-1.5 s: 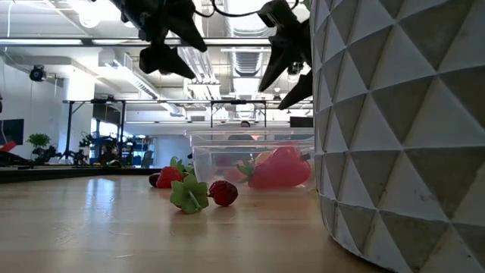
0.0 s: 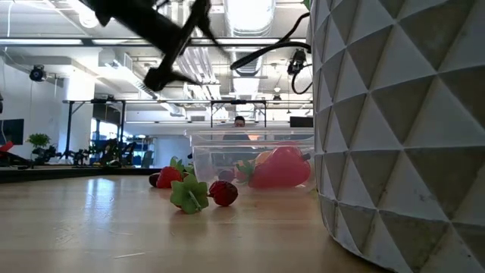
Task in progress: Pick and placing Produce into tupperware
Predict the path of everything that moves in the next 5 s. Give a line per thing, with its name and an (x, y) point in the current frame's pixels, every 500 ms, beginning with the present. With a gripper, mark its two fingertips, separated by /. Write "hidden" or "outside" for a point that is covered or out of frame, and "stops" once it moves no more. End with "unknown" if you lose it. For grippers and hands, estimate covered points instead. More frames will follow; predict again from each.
robot's left gripper: (207, 91)/(226, 63) (188, 123)/(204, 109) (177, 133)/(189, 128) (170, 145)/(178, 144) stops
robot's right gripper: (353, 172)/(354, 168) (343, 164)/(352, 168) (388, 176)/(377, 179) (416, 173)/(382, 176) (400, 204)/(373, 202) (385, 212)/(356, 206) (385, 215)/(363, 212) (381, 215)/(366, 213) (386, 197)/(372, 196) (330, 131)/(321, 131) (262, 116)/(259, 118)

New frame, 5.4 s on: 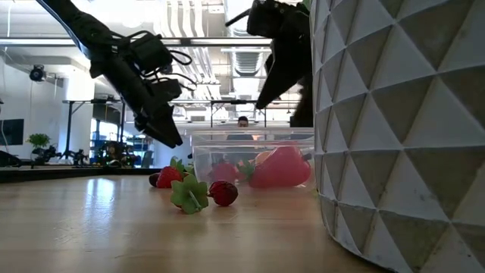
robot's left gripper: (175, 145)/(181, 143) (189, 151)/(199, 145) (196, 164)/(211, 159) (198, 166)/(214, 160) (197, 172)/(214, 169) (202, 172)/(214, 169) (201, 174)/(212, 171) (201, 174)/(212, 172) (200, 175)/(209, 174) stops
robot's right gripper: (260, 118)/(259, 120) (317, 147)/(336, 146) (331, 151)/(357, 150) (348, 158)/(374, 155) (347, 158)/(372, 155) (343, 158)/(369, 155) (342, 157)/(367, 155) (339, 157)/(364, 154) stops

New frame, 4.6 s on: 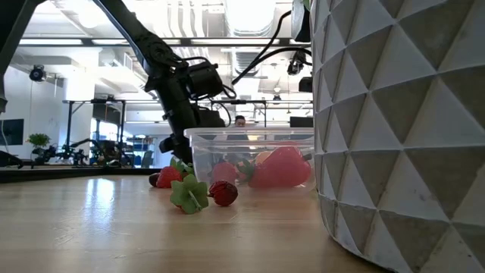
strawberry with green leaves: (224, 173) (224, 173) (224, 173) (224, 173) (224, 173) (224, 173) (215, 173) (209, 173) stops
small red fruit: hidden hidden (217, 160) (223, 103) (233, 105) hidden hidden hidden hidden hidden hidden
red bell pepper: (280, 168) (280, 168) (280, 168) (280, 168) (280, 168) (280, 168) (272, 168) (267, 168) stops
pale orange fruit: (268, 165) (268, 165) (268, 165) (268, 165) (268, 165) (268, 165) (261, 165) (253, 165) stops
robot's left gripper: (201, 174)/(209, 173) (200, 175)/(207, 174) (208, 161)/(214, 159) (217, 90)/(224, 82) (228, 115)/(236, 107) (230, 144)/(238, 137) (216, 143)/(232, 130) (204, 116)/(212, 104) (185, 75)/(191, 72) (171, 81)/(178, 79) (174, 81)/(181, 80)
robot's right gripper: (338, 157)/(363, 155) (338, 156)/(362, 155) (335, 155)/(360, 154) (349, 142)/(371, 141) (374, 103)/(397, 107) (387, 91)/(410, 95) (378, 93)/(404, 100) (312, 100)/(333, 110) (293, 138)/(315, 145) (287, 147)/(317, 156) (294, 165)/(323, 169)

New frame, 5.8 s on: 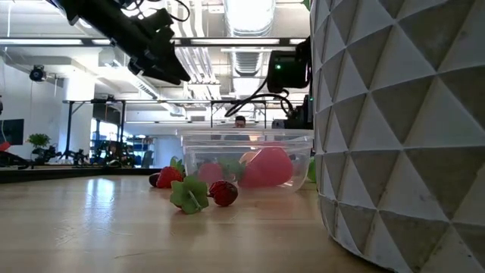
clear plastic tupperware: (246, 161) (246, 161) (246, 161) (246, 161) (246, 161) (246, 161) (246, 161) (246, 161) (256, 159) (259, 158) (260, 158)
strawberry with green leaves: (209, 174) (209, 174) (209, 174) (209, 174) (209, 174) (209, 174) (209, 174) (209, 174) (219, 174) stops
round green fruit: (314, 170) (314, 169) (309, 165) (284, 144) (259, 123) (240, 132) (235, 165) (235, 165) (247, 165) stops
red bell pepper: (267, 168) (267, 168) (267, 168) (267, 168) (267, 168) (267, 168) (268, 168) (268, 168) (281, 167) stops
pale orange fruit: (252, 165) (252, 165) (252, 165) (252, 165) (252, 165) (254, 165) (256, 165) (256, 165) (266, 164) stops
robot's left gripper: (181, 81)/(189, 78) (181, 81)/(190, 78) (181, 82)/(189, 79) (180, 83)/(188, 81) (179, 84)/(188, 81) (178, 90)/(187, 85) (167, 115)/(169, 112) (171, 151)/(169, 156) (202, 154)/(201, 154) (184, 159)/(184, 163) (188, 148)/(186, 153)
robot's right gripper: (302, 186)/(329, 186) (304, 187)/(328, 186) (297, 178)/(318, 180) (262, 104)/(280, 118) (236, 90)/(254, 114) (228, 94)/(252, 119) (231, 71)/(255, 89) (262, 68)/(286, 77) (275, 79)/(298, 85) (280, 84)/(303, 88) (284, 92)/(306, 93)

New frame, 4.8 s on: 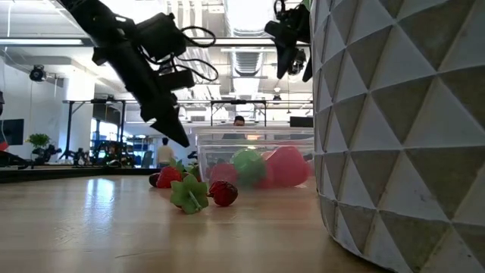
robot's left gripper: (188, 141)/(188, 145) (190, 147)/(186, 153) (194, 151)/(189, 158) (195, 165)/(189, 172) (197, 171)/(192, 178) (198, 171)/(192, 178) (197, 172)/(192, 177) (197, 172)/(193, 176) (196, 173)/(193, 175) (196, 173)/(193, 175) (198, 170)/(197, 173)
robot's right gripper: (282, 88)/(305, 90) (287, 97)/(309, 98) (292, 103)/(314, 103) (305, 100)/(326, 98) (305, 100)/(326, 97) (304, 99)/(325, 97) (304, 99)/(325, 98) (305, 101)/(325, 99) (305, 104)/(325, 101) stops

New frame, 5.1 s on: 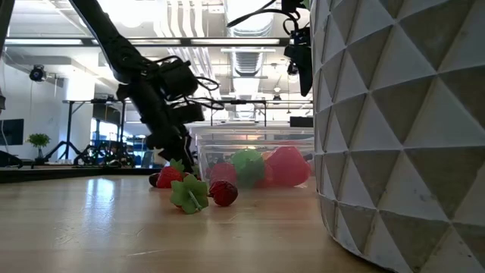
robot's left gripper: (195, 173)/(193, 175) (199, 170)/(197, 172) (197, 172)/(196, 174) (201, 173)/(200, 175) (194, 178)/(193, 180) (195, 177)/(195, 178) (205, 165)/(205, 166) (210, 124)/(209, 123) (212, 126)/(211, 125) (225, 142)/(230, 138) (207, 129)/(217, 120)
robot's right gripper: (305, 106)/(325, 103) (305, 106)/(325, 103) (305, 106)/(325, 103) (306, 107)/(326, 105) (306, 108)/(326, 105) (306, 108)/(326, 105) (306, 108)/(326, 105) (306, 108)/(326, 105) (337, 111)/(355, 105) (341, 103)/(353, 95) (355, 92)/(367, 85)

